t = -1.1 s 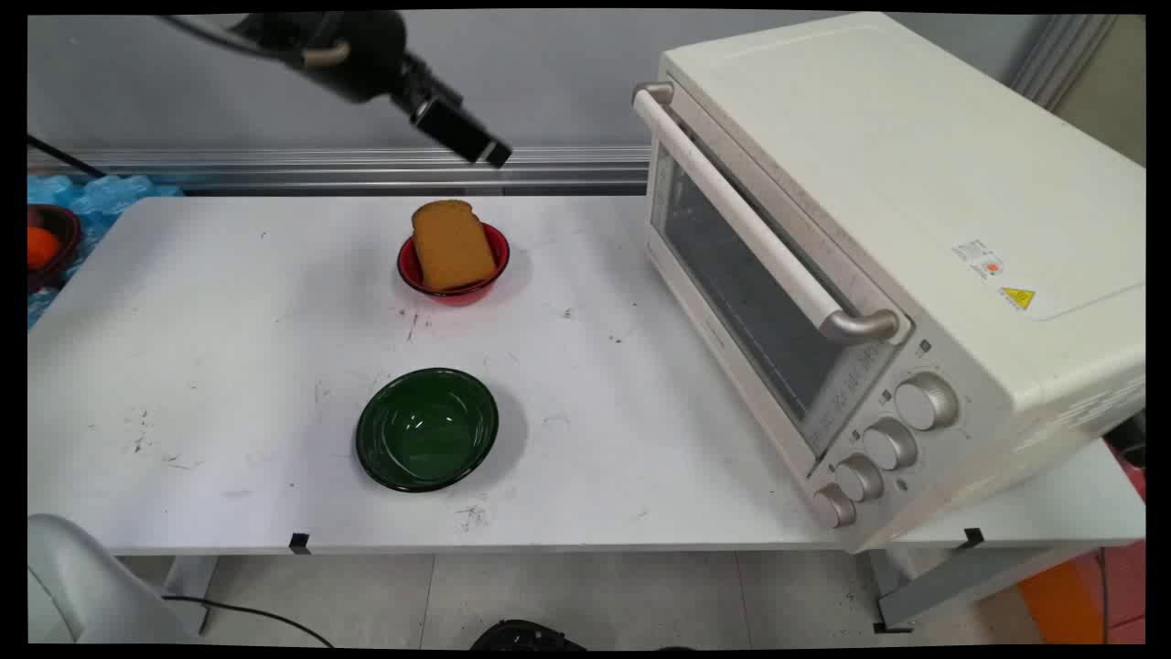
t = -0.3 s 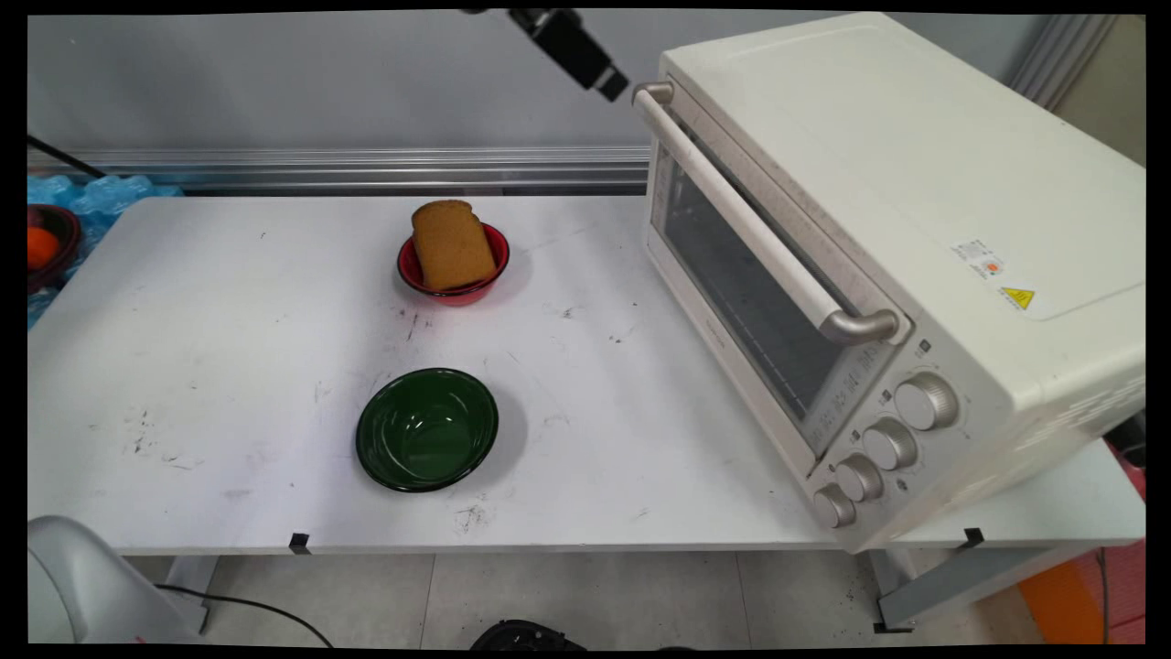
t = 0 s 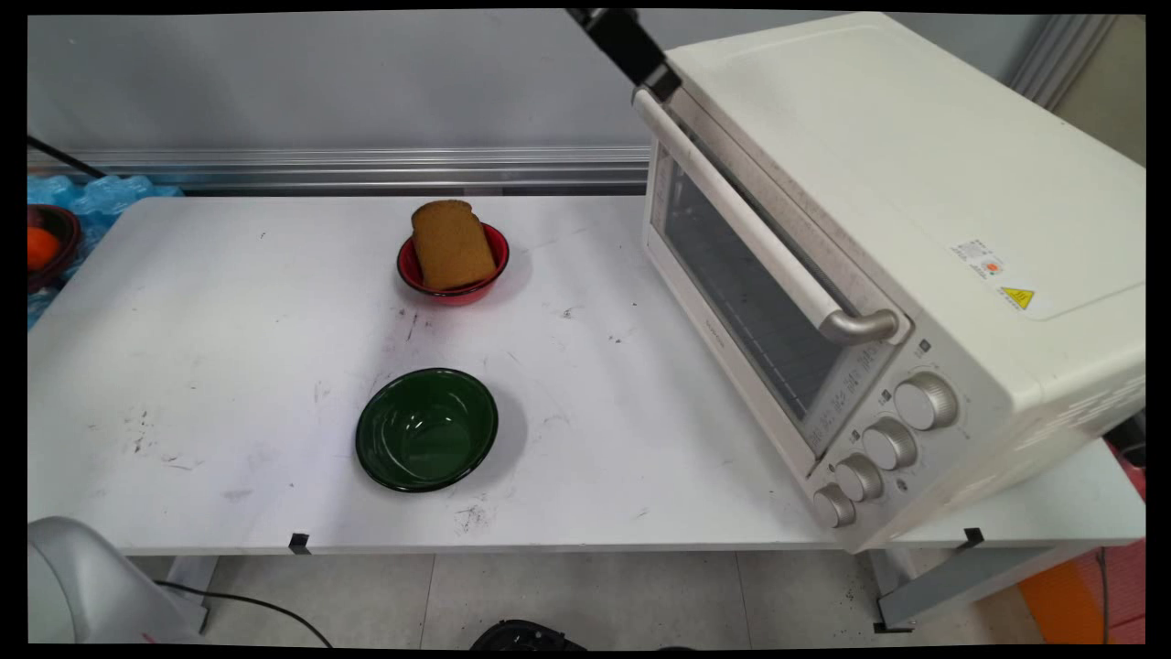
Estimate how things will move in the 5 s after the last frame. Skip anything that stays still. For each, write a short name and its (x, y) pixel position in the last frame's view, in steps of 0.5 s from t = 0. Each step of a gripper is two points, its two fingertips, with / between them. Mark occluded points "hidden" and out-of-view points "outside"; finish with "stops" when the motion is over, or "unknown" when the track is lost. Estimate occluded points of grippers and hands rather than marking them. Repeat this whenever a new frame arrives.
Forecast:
toaster oven door: (754, 284) (754, 284) (754, 284) (753, 284) (743, 287) (733, 290) (722, 294) (707, 300) (692, 310) (680, 319) (672, 325)
black robot gripper: (668, 92)/(673, 82) (715, 103)/(719, 94) (714, 119)/(718, 108) (716, 145)/(722, 133) (703, 170)/(711, 158) (690, 196)/(700, 183) (675, 220)/(686, 208) (648, 241)/(656, 228) (622, 264)/(629, 251) (608, 278)/(614, 268) (585, 295)/(601, 286)

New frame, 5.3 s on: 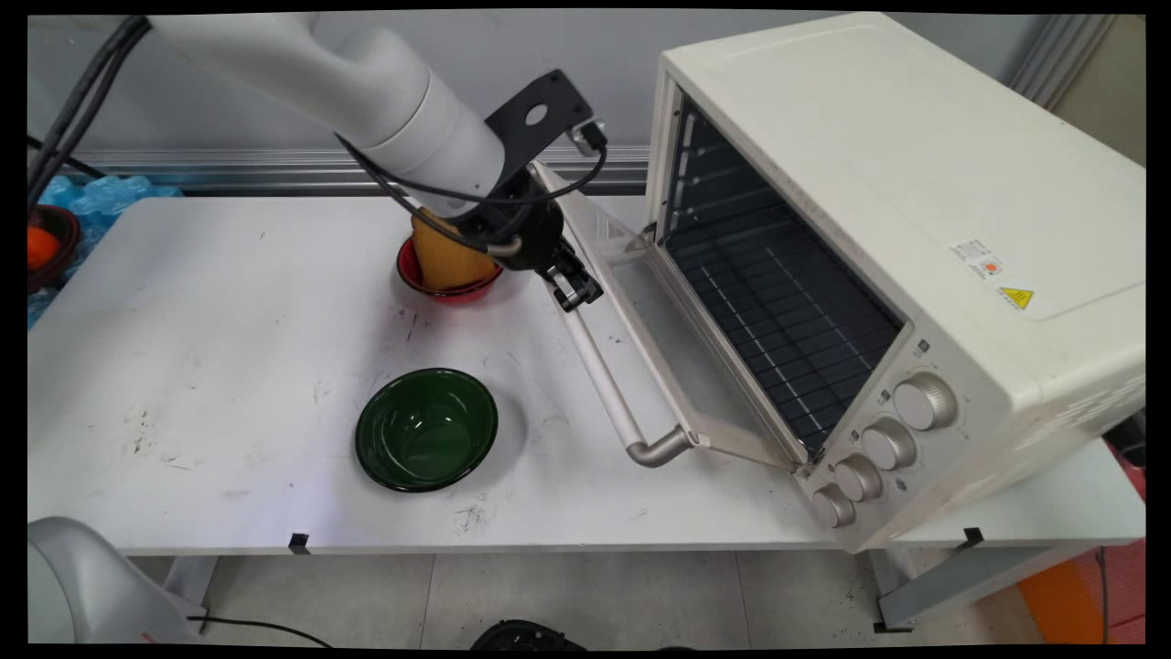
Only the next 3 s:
toaster oven door: (668, 328) (663, 332) (659, 337) (654, 342) (648, 348) (642, 357) (639, 362)
black robot gripper: (573, 304)/(595, 295) (566, 314)/(587, 303) (558, 323)/(580, 310) (550, 334)/(573, 319) (538, 346)/(562, 328) (521, 357)/(546, 337) (507, 364)/(536, 342)

